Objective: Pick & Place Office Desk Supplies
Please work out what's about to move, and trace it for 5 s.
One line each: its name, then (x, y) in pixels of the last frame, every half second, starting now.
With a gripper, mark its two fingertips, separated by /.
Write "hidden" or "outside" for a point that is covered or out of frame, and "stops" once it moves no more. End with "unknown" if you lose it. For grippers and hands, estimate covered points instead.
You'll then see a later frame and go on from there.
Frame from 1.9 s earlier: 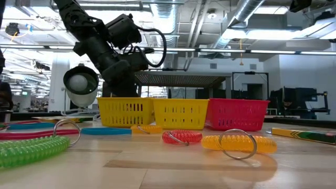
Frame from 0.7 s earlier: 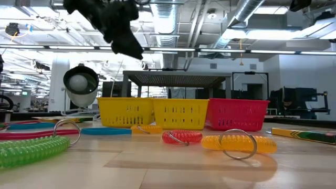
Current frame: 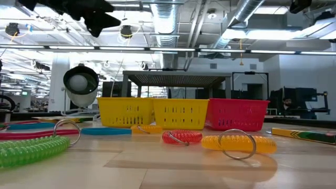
robot's left gripper: (120, 23)/(114, 11) (120, 20)/(114, 8) (121, 20)/(114, 8) (119, 23)/(113, 11) (116, 34)/(110, 23) (102, 50)/(96, 39) (71, 79)/(64, 73) (61, 100)/(52, 101) (54, 104)/(43, 110) (51, 102)/(40, 112) (44, 107)/(33, 120)
robot's right gripper: outside outside outside outside outside outside outside outside outside/(273, 1) outside outside

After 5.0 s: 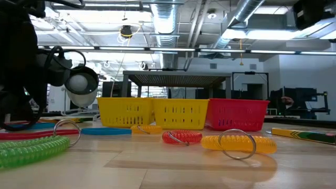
yellow Crayola crayon box: (63, 119) (63, 119) (63, 119) (61, 120) (58, 120) (57, 119) (64, 112) (72, 88) (84, 69) (111, 51) (138, 42)
robot's left gripper: (44, 107)/(33, 120) (43, 110)/(33, 123) (52, 108)/(46, 121) (53, 113)/(48, 124) (49, 119)/(48, 123) (49, 122)/(49, 122) (60, 101)/(60, 101) (68, 64)/(68, 64) (77, 44)/(77, 44) (101, 32)/(101, 32) (126, 24)/(126, 24)
robot's right gripper: outside outside outside outside outside outside outside outside outside (272, 10)/(255, 32) (239, 23)/(228, 40)

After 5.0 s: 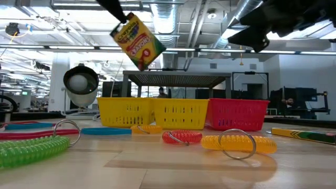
yellow Crayola crayon box: (138, 42) (166, 62) (175, 70) (181, 78) (179, 85) (178, 92) (176, 98) (175, 102) stops
robot's left gripper: (126, 24)/(126, 24) (156, 41)/(156, 41) (166, 51)/(166, 51) (170, 65)/(170, 65) (172, 71)/(172, 71) (175, 70)/(175, 71) (177, 67)/(176, 68) (170, 19)/(170, 14) (132, 19)/(127, 9) (67, 47)/(55, 34) (37, 57)/(25, 47)
robot's right gripper: (239, 23)/(228, 40) (247, 21)/(232, 39) (259, 26)/(240, 45) (259, 27)/(240, 45) (260, 30)/(241, 48) (260, 30)/(241, 48) (261, 32)/(242, 50) (260, 31)/(242, 49) (255, 7)/(237, 32) outside/(228, 0) outside/(176, 9)

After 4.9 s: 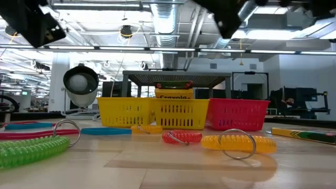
thin red cord: (21, 123) (21, 123) (21, 123) (21, 123) (21, 123) (21, 123) (21, 123) (28, 111) (46, 82) (70, 67) (102, 74)
robot's left gripper: (40, 48)/(25, 35) (48, 84)/(45, 82) (21, 106)/(13, 107) (10, 119)/outside (13, 124)/(1, 126) (17, 128)/(4, 132) (14, 127)/(6, 129) (6, 127)/(6, 127) (32, 89)/(32, 89) (78, 34)/(78, 34) (118, 46)/(118, 46)
robot's right gripper: outside (185, 28)/(177, 51) (194, 55)/(185, 68) (199, 48)/(188, 65) (199, 49)/(188, 65) (200, 50)/(189, 66) (200, 51)/(189, 67) (199, 51)/(188, 67) (198, 52)/(188, 68) (192, 41)/(182, 59) (187, 29)/(178, 49)

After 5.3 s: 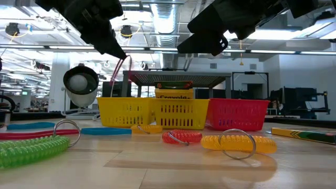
thin red cord: (121, 78) (127, 90) (131, 107) hidden hidden hidden hidden hidden hidden hidden hidden
robot's left gripper: (126, 58)/(126, 58) (129, 72)/(129, 72) (133, 94)/(133, 94) (137, 100)/(137, 100) (138, 95)/(138, 93) (134, 84)/(132, 81) (128, 88)/(126, 86) (87, 77)/(82, 70) (52, 100)/(49, 97) (53, 117)/(51, 118) (47, 121)/(44, 122)
robot's right gripper: (188, 30)/(178, 50) (188, 31)/(179, 50) (189, 32)/(179, 51) (191, 36)/(181, 54) (191, 35)/(181, 54) (191, 35)/(180, 53) (191, 35)/(180, 53) (192, 37)/(181, 55) (191, 34)/(181, 53) (194, 31)/(182, 52) (194, 32)/(183, 52)

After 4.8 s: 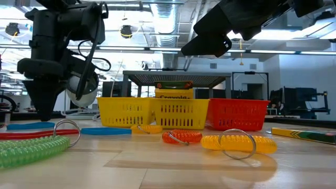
blue wristband: (31, 126) (31, 126) (31, 126) (31, 126) (31, 126) (29, 126) (26, 126) stops
robot's left gripper: (48, 120)/(45, 121) (47, 121)/(45, 122) (48, 121)/(46, 122) (49, 121)/(46, 122) (45, 121)/(44, 122) (39, 130)/(37, 131) (35, 124)/(35, 124) (37, 120)/(37, 120) (47, 110)/(45, 109) (46, 116)/(42, 115) (42, 125)/(37, 126)

